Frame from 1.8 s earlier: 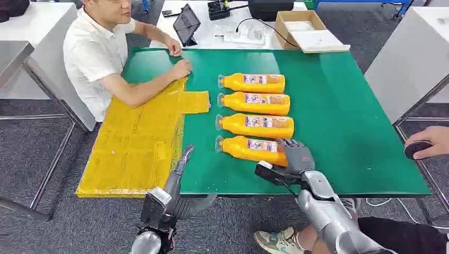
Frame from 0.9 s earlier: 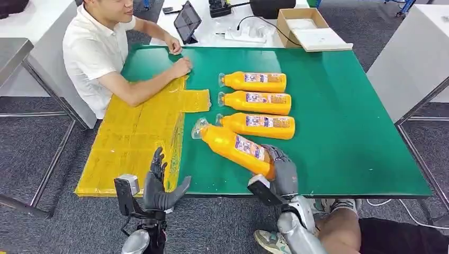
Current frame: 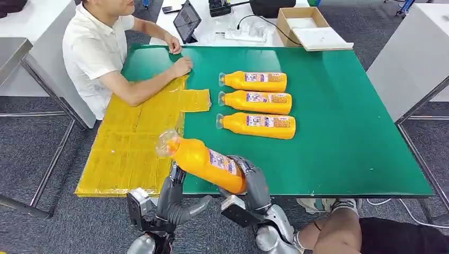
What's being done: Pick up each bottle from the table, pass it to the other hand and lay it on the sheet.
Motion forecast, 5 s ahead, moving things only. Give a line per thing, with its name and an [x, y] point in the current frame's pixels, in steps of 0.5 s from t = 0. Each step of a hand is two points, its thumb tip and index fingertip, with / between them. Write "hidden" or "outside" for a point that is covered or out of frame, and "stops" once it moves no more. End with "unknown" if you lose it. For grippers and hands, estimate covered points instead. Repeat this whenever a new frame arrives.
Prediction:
orange detergent bottle: [203, 163] [180, 180] [178, 177] [176, 173] [162, 168] [153, 164] [157, 152] [159, 143] [157, 143] [159, 146] [161, 147]
round black and grey device: hidden hidden hidden hidden hidden [439, 243] [408, 230] [381, 225] [385, 226] [413, 225] [434, 222]
left robot hand: [210, 197]/[182, 154] [207, 192]/[191, 147] [204, 190]/[188, 146] [200, 186]/[190, 151] [181, 177]/[172, 151] [173, 171]/[154, 154] [171, 163]/[161, 138] [170, 154]/[166, 128] [170, 154]/[165, 130] [173, 158]/[168, 126] [177, 153]/[169, 113]
right robot hand: [220, 189]/[229, 156] [203, 207]/[203, 169] [200, 206]/[202, 168] [192, 209]/[200, 164] [208, 218]/[227, 169] [239, 216]/[253, 169] [254, 207]/[269, 161] [258, 201]/[274, 154] [257, 197]/[272, 153] [256, 195]/[271, 154] [255, 197]/[269, 156]
human hand (man in white shirt) on the left: [188, 60]/[192, 66] [188, 60]/[192, 66] [188, 60]/[192, 66] [188, 60]/[192, 66] [188, 60]/[192, 66] [188, 60]/[192, 66] [188, 60]/[192, 66] [188, 60]/[192, 66] [188, 60]/[193, 66] [188, 58]/[193, 65] [202, 72]/[206, 80]
human hand (person in black shorts): outside outside outside outside outside [445, 242]/[427, 248] [420, 231]/[391, 232] [393, 224]/[362, 228] [397, 220]/[363, 226] [426, 218]/[388, 216] [446, 219]/[409, 208]

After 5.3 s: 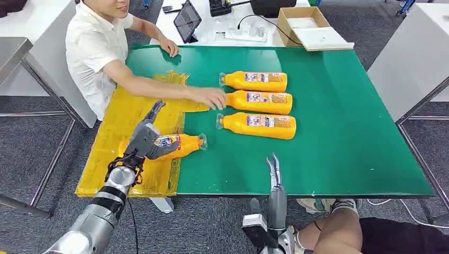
orange detergent bottle: [161, 147] [161, 147] [159, 147] [157, 123] [169, 78] stops
orange detergent bottle: [258, 125] [262, 151] [261, 159] [261, 159] [261, 159] [261, 157] [262, 155] [259, 154] [256, 153] [254, 150] [252, 149]
round black and grey device: hidden hidden hidden [444, 119] [441, 112] [433, 125] [425, 138] [420, 143] [418, 142] [423, 134] [438, 119]
left robot hand: [178, 144]/[163, 102] [169, 121]/[134, 72] [168, 130]/[130, 73] [169, 131]/[132, 74] [186, 168]/[163, 109] [194, 173]/[174, 112] [201, 178]/[184, 116] [206, 179]/[192, 116] [209, 178]/[196, 114] [210, 175]/[197, 112] [195, 169]/[173, 117]
right robot hand: [254, 199]/[267, 158] [253, 201]/[276, 161] [246, 197]/[281, 162] [244, 196]/[276, 162] [279, 184]/[290, 148] [278, 177]/[290, 142] [277, 170]/[289, 135] [275, 166]/[286, 133] [272, 163]/[280, 133] [271, 161]/[278, 136] [272, 167]/[277, 140]
human hand (man in white shirt) on the left: [222, 95]/[225, 106] [224, 142]/[229, 156] [222, 144]/[220, 159] [189, 118]/[188, 131] [196, 72]/[189, 86] [196, 80]/[193, 91] [196, 88]/[196, 96] [196, 91]/[198, 98] stops
human hand (man in white shirt) on the right: [167, 51]/[173, 57] [166, 52]/[171, 58] [166, 52]/[171, 58] [166, 52]/[171, 58] [166, 52]/[172, 58] [168, 50]/[174, 55] [170, 47]/[175, 52] [164, 37]/[168, 37] [153, 21]/[156, 15] [146, 13]/[149, 3] [141, 10]/[144, 2]
human hand (person in black shorts): outside outside outside [448, 122]/[431, 112] [443, 118]/[426, 106] [434, 132]/[416, 121] [425, 147]/[405, 137] [420, 151]/[401, 142] [416, 150]/[401, 140] [421, 140]/[407, 131] [439, 121]/[423, 115]

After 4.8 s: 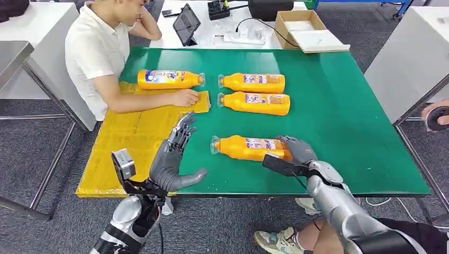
orange detergent bottle: [254, 149] [250, 149] [246, 162] [216, 170] [187, 177] [173, 179] [172, 173] [169, 169] [157, 157] [147, 144] [147, 135]
round black and grey device: [438, 119] hidden hidden hidden hidden hidden hidden hidden hidden [386, 218] [370, 223]
left robot hand: [206, 171]/[192, 112] [177, 168]/[145, 125] [192, 195]/[165, 148] [197, 194]/[173, 146] [202, 193]/[181, 144] [203, 190]/[182, 142] [198, 186]/[183, 151] [192, 181]/[181, 154] [176, 168]/[167, 150] [156, 155]/[149, 127] [157, 145]/[153, 121]
right robot hand: [272, 161]/[277, 138] [272, 175]/[277, 144] [260, 187]/[278, 153] [235, 192]/[245, 157] [210, 197]/[213, 161] [199, 198]/[197, 162] [190, 204]/[196, 160] [215, 213]/[233, 175] [246, 209]/[256, 179] [257, 206]/[265, 175] [248, 202]/[253, 166]
human hand (man in white shirt) on the right: [142, 10]/[144, 1] [141, 11]/[144, 2] [141, 10]/[144, 1] [147, 11]/[155, 4] [153, 12]/[166, 7] [156, 21]/[168, 24] [143, 30]/[155, 40] [129, 33]/[135, 44] [123, 42]/[128, 47] outside outside
human hand (person in black shorts): [439, 121]/[423, 115] outside outside outside outside outside outside outside outside [402, 220]/[366, 219] [379, 218]/[349, 225]

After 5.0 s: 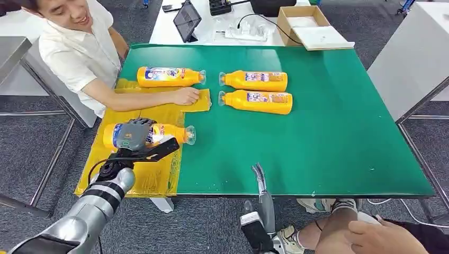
orange detergent bottle: [147, 135] [148, 143] [152, 146] [154, 147] [153, 147] [153, 148] [153, 148] [155, 123] [169, 92] stops
orange detergent bottle: [257, 102] [257, 102] [257, 102] [257, 102] [258, 110] [262, 131] [265, 152] [265, 152] [265, 152] [261, 149] [261, 149]
round black and grey device: [370, 223] [388, 225] [405, 222] hidden hidden hidden [440, 113] [420, 138] [407, 142] [406, 147] [418, 145]
left robot hand: [157, 145]/[153, 121] [160, 153]/[155, 129] [169, 161]/[170, 125] [180, 160]/[178, 124] [181, 151]/[167, 110] [183, 160]/[159, 115] [186, 168]/[151, 121] [193, 170]/[157, 121] [204, 166]/[171, 114] [209, 168]/[179, 116] [209, 168]/[180, 116]
right robot hand: [248, 202]/[253, 166] [246, 199]/[250, 163] [244, 197]/[248, 162] [243, 197]/[248, 164] [250, 196]/[258, 162] [268, 190]/[281, 154] [286, 183]/[304, 145] [293, 174]/[309, 136] [276, 166]/[286, 133] [275, 162]/[284, 131] [275, 162]/[283, 133]
human hand (man in white shirt) on the left: [197, 91]/[199, 98] [197, 91]/[199, 98] [198, 92]/[200, 98] [198, 92]/[200, 99] [199, 98]/[201, 106] [211, 118]/[212, 129] [222, 138]/[223, 152] [175, 114]/[177, 133] [192, 88]/[189, 100] [187, 107]/[187, 115] [187, 107]/[187, 115]
human hand (person in black shorts): [379, 218]/[349, 225] [400, 217]/[362, 227] [422, 213]/[376, 218] [443, 207]/[422, 210] outside outside [441, 120]/[423, 108] [419, 146]/[400, 134] [405, 150]/[388, 140] [403, 156]/[391, 144] [415, 154]/[401, 143]

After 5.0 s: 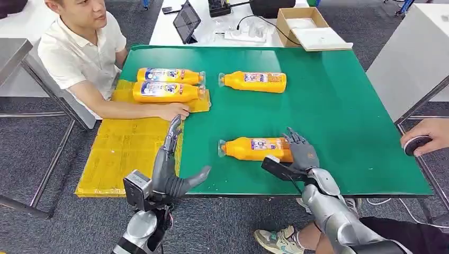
orange detergent bottle: [261, 149] [258, 153] [251, 153] [249, 148] [227, 149] [190, 155] [176, 163] [176, 167] [178, 164] [175, 157] [168, 152]
round black and grey device: [418, 145] [433, 135] hidden hidden hidden hidden hidden hidden hidden hidden hidden
left robot hand: [209, 168]/[180, 116] [208, 170]/[179, 118] [195, 165]/[162, 116] [174, 163]/[137, 119] [172, 169]/[140, 125] [187, 175]/[163, 129] [195, 177]/[174, 127] [197, 177]/[177, 131] [200, 172]/[180, 140] [196, 163]/[179, 139] [185, 161]/[166, 134]
right robot hand: [275, 162]/[283, 133] [274, 167]/[279, 139] [272, 170]/[274, 142] [268, 170]/[277, 140] [249, 172]/[260, 138] [216, 177]/[227, 139] [199, 184]/[203, 146] [195, 189]/[197, 150] [190, 192]/[193, 147] [177, 194]/[187, 142] [182, 190]/[187, 146]
human hand (person in black shorts): [415, 154]/[401, 143] [435, 141]/[418, 133] outside outside outside outside outside outside outside outside outside

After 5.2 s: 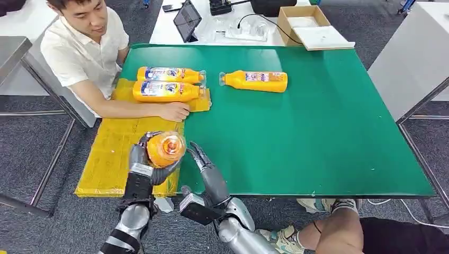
orange detergent bottle: [166, 150] [160, 148] [154, 146] [152, 146] [154, 147] [156, 150] stops
orange detergent bottle: [255, 81] [255, 81] [255, 81] [255, 81] [255, 81] [255, 81] [255, 81] [255, 81] [256, 80] [259, 95] [262, 142]
left robot hand: [180, 161]/[161, 133] [177, 158]/[163, 132] [173, 156]/[164, 132] [170, 156]/[167, 131] [170, 160]/[171, 130] [172, 164]/[177, 127] [176, 160]/[179, 121] [177, 143]/[161, 113] [168, 152]/[142, 116] [153, 162]/[118, 121] [149, 168]/[110, 127]
right robot hand: [184, 188]/[187, 148] [183, 192]/[185, 152] [182, 195]/[182, 157] [180, 198]/[178, 159] [176, 199]/[172, 159] [174, 201]/[169, 159] [176, 203]/[171, 161] [178, 205]/[172, 165] [200, 206]/[205, 164] [232, 202]/[250, 160] [256, 192]/[276, 153]
human hand (man in white shirt) on the left: [187, 106]/[189, 113] [188, 106]/[189, 113] [188, 106]/[190, 113] [189, 106]/[190, 113] [188, 106]/[190, 113] [188, 107]/[190, 114] [189, 107]/[190, 114] [187, 106]/[189, 113] [208, 91]/[207, 100] [233, 90]/[230, 102] [230, 138]/[225, 152]

